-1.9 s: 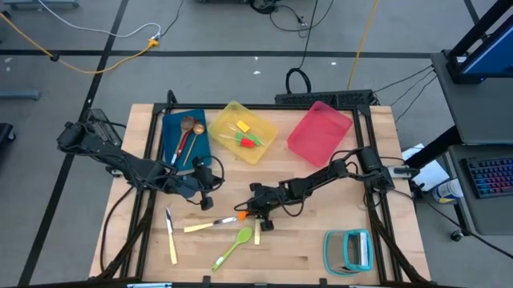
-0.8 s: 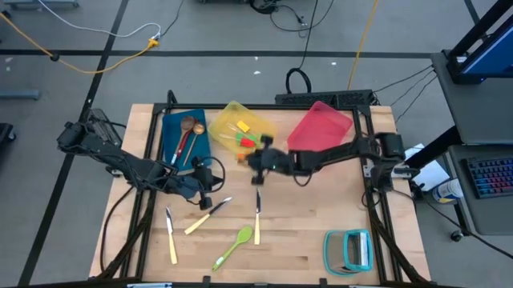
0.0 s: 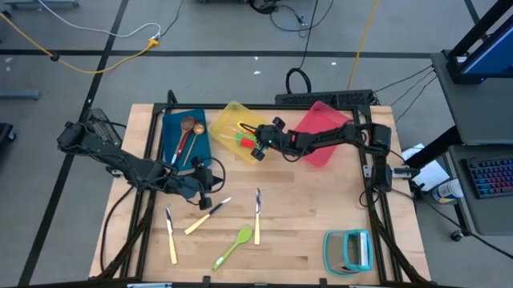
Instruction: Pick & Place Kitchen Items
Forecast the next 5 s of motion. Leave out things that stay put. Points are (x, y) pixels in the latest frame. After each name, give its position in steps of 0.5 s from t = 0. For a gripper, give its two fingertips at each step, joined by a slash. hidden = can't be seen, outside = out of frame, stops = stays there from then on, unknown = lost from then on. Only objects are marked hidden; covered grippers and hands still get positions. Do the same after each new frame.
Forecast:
small orange-handled fork: (253, 133) (254, 139) (250, 144) (249, 146) (248, 146) hidden (250, 147) stops
robot's left gripper: (223, 180)/(223, 180) (223, 179)/(223, 180) (223, 179)/(223, 180) (223, 179)/(223, 180) (220, 181)/(220, 182) (212, 191)/(212, 192) (206, 205)/(206, 206) (203, 211)/(203, 212) (199, 217)/(199, 218) (201, 221)/(201, 222) (199, 218)/(200, 227)
robot's right gripper: (256, 134)/(257, 133) (255, 140)/(255, 139) (254, 142)/(256, 137) (252, 142)/(255, 136) (242, 140)/(246, 132) (232, 155)/(235, 146) (229, 184)/(230, 174) (230, 185)/(230, 176) stops

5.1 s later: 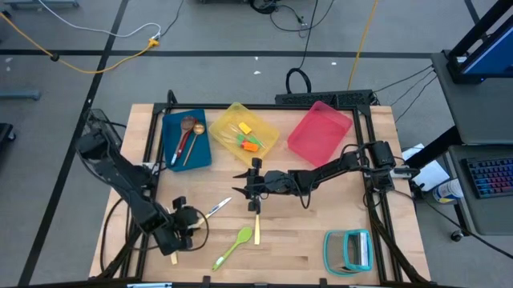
cream-handled knife: (208, 216) (208, 216) (208, 214) (211, 214) (212, 214) (218, 204) (224, 201) (228, 196) (229, 195) stops
robot's left gripper: (199, 219)/(200, 229) (200, 222)/(201, 229) (197, 216)/(200, 222) (198, 216)/(199, 220) (200, 215)/(201, 218) (207, 207)/(208, 211) (214, 203)/(215, 206) (218, 199)/(219, 203) (219, 196)/(219, 200) stops
robot's right gripper: (233, 187)/(234, 178) (233, 187)/(234, 178) (233, 200)/(232, 191) (232, 199)/(232, 190) (233, 204)/(232, 195) (233, 203)/(232, 195) (234, 194)/(234, 187) (236, 195)/(237, 188) (234, 193)/(234, 188) (234, 193)/(234, 191) (234, 192)/(234, 192)

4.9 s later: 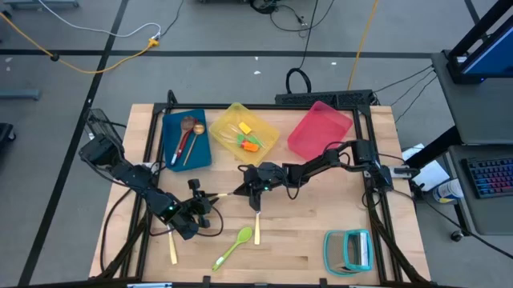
cream-handled knife: (229, 194) (236, 184) (244, 175) (251, 166) (285, 140) (309, 134) (319, 138) (316, 137) stops
robot's left gripper: (219, 195)/(219, 198) (219, 195)/(219, 199) (218, 192)/(220, 201) (218, 193)/(220, 202) (218, 193)/(220, 203) (218, 194)/(220, 203) (218, 193)/(220, 203) (218, 193)/(220, 203) (218, 193)/(220, 203) (217, 196)/(220, 205) (214, 206)/(217, 215)
robot's right gripper: (234, 192)/(234, 192) (234, 192)/(234, 192) (235, 185)/(235, 185) (255, 166)/(255, 166) (288, 141)/(288, 141) (310, 134)/(310, 133) (320, 138)/(320, 138) (309, 139)/(312, 138) (293, 135)/(297, 133) (272, 151)/(275, 146) (271, 157)/(274, 152)

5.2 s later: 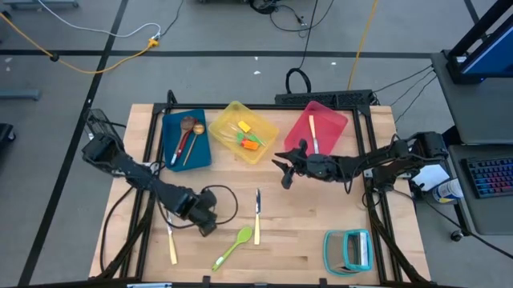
cream-handled knife: (171, 236) (171, 236) (171, 236) (171, 236) (172, 236) (178, 233) (188, 225) (202, 205) (217, 183) (228, 170) (237, 166)
robot's left gripper: (204, 211)/(208, 219) (190, 228)/(198, 233) (163, 248)/(174, 250) (165, 248)/(175, 250) (167, 244)/(176, 246) (174, 241)/(177, 241) (180, 234)/(183, 235) (198, 209)/(200, 210) (213, 179)/(215, 181) (226, 173)/(228, 175) (235, 170)/(237, 172)
robot's right gripper: (272, 159)/(274, 154) (272, 167)/(274, 162) (269, 157)/(272, 151) (270, 149)/(273, 144) (270, 149)/(273, 144) (270, 149)/(273, 144) (270, 149)/(273, 144) (263, 156)/(264, 151) (255, 151)/(257, 147) (242, 164)/(244, 159) (241, 164)/(243, 159)

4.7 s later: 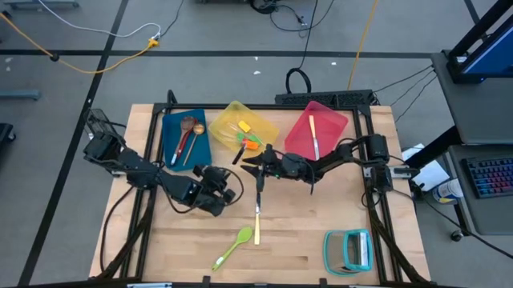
cream-handled knife: (232, 167) (240, 166) (244, 160) (248, 158) (285, 142) (321, 130) (316, 134) stops
robot's right gripper: (241, 165)/(243, 160) (241, 163)/(243, 158) (242, 158)/(242, 157) (242, 157)/(242, 157) (275, 143)/(275, 143) (320, 126)/(320, 126) (316, 130)/(316, 130) (320, 132)/(320, 132) (323, 132)/(325, 132) (321, 131)/(326, 131) (320, 128)/(326, 128)

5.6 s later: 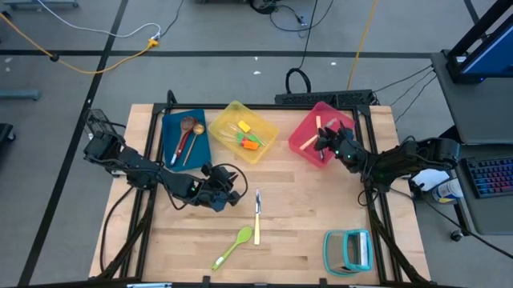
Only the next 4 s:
robot's left gripper: (237, 173)/(239, 175) (237, 173)/(239, 175) (244, 194)/(246, 196) (243, 199)/(244, 202) (232, 232)/(232, 235) (221, 247)/(221, 250) (226, 241)/(226, 244) (229, 240)/(230, 242) (225, 228)/(226, 230)
robot's right gripper: (319, 127)/(324, 127) (318, 127)/(323, 127) (310, 128)/(313, 126) (297, 135)/(301, 130) (292, 139)/(296, 133) stops

